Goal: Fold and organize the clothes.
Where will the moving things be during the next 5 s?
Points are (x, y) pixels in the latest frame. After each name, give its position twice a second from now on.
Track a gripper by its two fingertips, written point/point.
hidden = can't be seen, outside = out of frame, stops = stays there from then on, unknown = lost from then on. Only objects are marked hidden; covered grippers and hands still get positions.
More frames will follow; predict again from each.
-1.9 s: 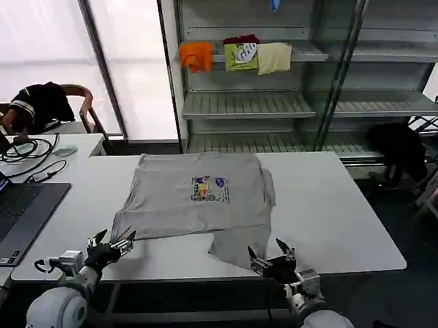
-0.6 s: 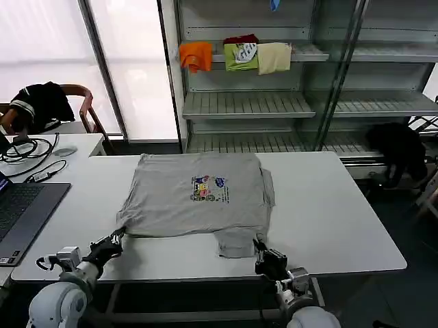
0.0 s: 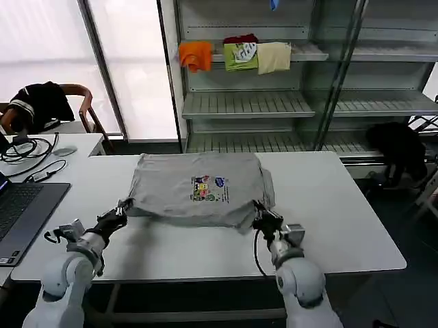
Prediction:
grey shirt: (203, 191) (199, 182) (199, 180) (198, 180) (198, 180) (198, 180) (198, 180) (198, 181) (199, 186) (201, 192) (198, 206)
robot's left gripper: (128, 194)/(128, 194) (125, 187)/(125, 187) (128, 186)/(131, 186) (113, 182)/(134, 180) (110, 183)/(133, 182) (113, 198)/(135, 198) (118, 203)/(135, 203) (126, 205)/(126, 205) (127, 206)/(127, 206) (124, 217)/(124, 217) (107, 242)/(107, 242)
robot's right gripper: (250, 183)/(250, 183) (248, 163)/(248, 163) (246, 153)/(249, 153) (240, 149)/(261, 147) (243, 158)/(264, 158) (256, 186)/(277, 185) (264, 196)/(264, 196) (263, 198)/(263, 198) (263, 202)/(263, 202) (270, 218)/(270, 218) (272, 244)/(272, 244)

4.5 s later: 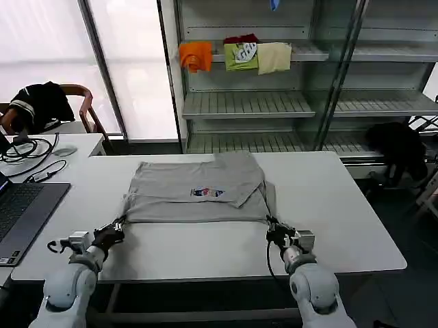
grey shirt: (201, 192) (198, 206) (195, 219) (193, 225) (193, 225) (193, 225) (193, 225) (190, 223) (187, 222) (182, 219) (180, 225)
robot's left gripper: (124, 217)/(124, 217) (107, 242)/(107, 242) (88, 260)/(112, 249) (79, 228)/(105, 220) (109, 190)/(131, 188) (112, 185)/(133, 184) (120, 188)/(131, 188) (126, 192)/(126, 192) (125, 185)/(125, 185) (116, 176)/(116, 176) (116, 189)/(116, 189)
robot's right gripper: (270, 218)/(270, 218) (272, 244)/(272, 244) (260, 252)/(285, 250) (253, 207)/(278, 205) (239, 172)/(260, 169) (242, 167)/(261, 164) (250, 172)/(250, 172) (243, 177)/(243, 177) (239, 167)/(239, 167) (230, 165)/(230, 165) (238, 182)/(238, 182)

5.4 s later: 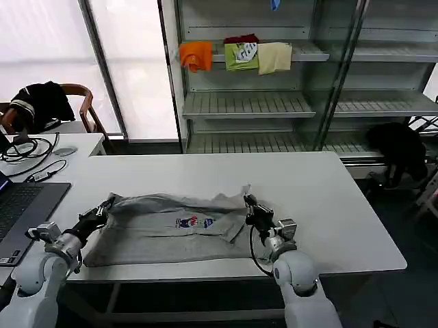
grey shirt: (181, 230) (180, 234) (181, 236) (182, 236) (183, 236) (185, 236) (186, 236) (146, 232) (122, 228) (136, 228) (144, 230)
robot's left gripper: (113, 197)/(113, 197) (110, 202)/(110, 202) (111, 211)/(111, 211) (99, 219)/(120, 221) (94, 225)/(118, 225) (108, 232)/(109, 232) (110, 232)/(111, 232) (68, 213)/(68, 213) (43, 182)/(43, 182) (127, 191)/(127, 191) (162, 205)/(170, 208)
robot's right gripper: (245, 196)/(245, 196) (249, 207)/(249, 207) (253, 215)/(254, 214) (252, 222)/(274, 218) (268, 201)/(292, 199) (275, 195)/(299, 195) (274, 196)/(298, 197) (275, 199)/(299, 200) (275, 204)/(298, 205) (281, 208)/(304, 208) (278, 209)/(301, 208)

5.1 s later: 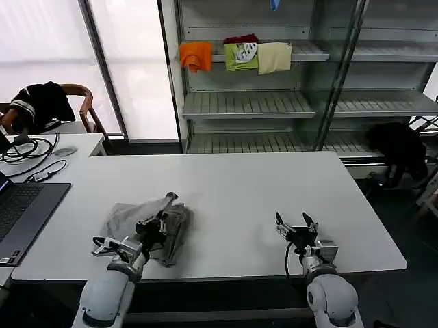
grey shirt: (144, 231) (144, 231) (144, 231) (145, 231) (145, 231) (116, 220) (81, 206) (45, 193) (93, 212) (152, 215) (177, 214)
robot's left gripper: (158, 204)/(181, 214) (168, 201)/(193, 207) (108, 205)/(132, 205) (95, 218)/(118, 215) (110, 224)/(110, 224) (117, 225)/(118, 225) (74, 195)/(74, 195) (26, 157)/(28, 158) (128, 205)/(129, 206) (188, 203)/(189, 203) (205, 194)/(227, 201)
robot's right gripper: (277, 209)/(300, 208) (276, 206)/(299, 206) (274, 205)/(296, 205) (276, 206)/(299, 205) (274, 203)/(297, 203) (277, 203)/(300, 203) (278, 203)/(301, 203) (281, 206)/(304, 206) (295, 211)/(318, 211) (292, 209)/(315, 210) (273, 208)/(296, 207)

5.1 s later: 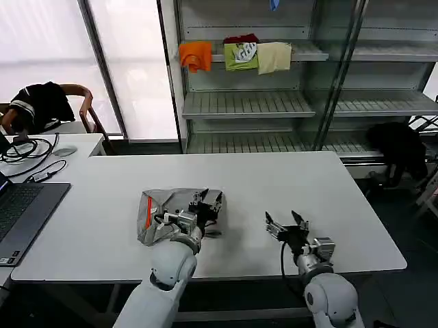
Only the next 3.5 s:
grey shirt: (180, 215) (180, 215) (181, 215) (188, 217) (199, 220) stops
robot's left gripper: (205, 189)/(228, 194) (170, 172)/(195, 177) (144, 179)/(169, 182) (136, 183)/(161, 186) (136, 187)/(161, 189) (124, 193)/(148, 193) (113, 200)/(136, 197) (110, 199)/(132, 196)
robot's right gripper: (266, 208)/(288, 207) (216, 207)/(237, 206) (214, 214)/(214, 214) (223, 218)/(223, 218) (230, 220)/(252, 218) (276, 200)/(301, 196) (291, 194)/(316, 189) (291, 190)/(315, 185)

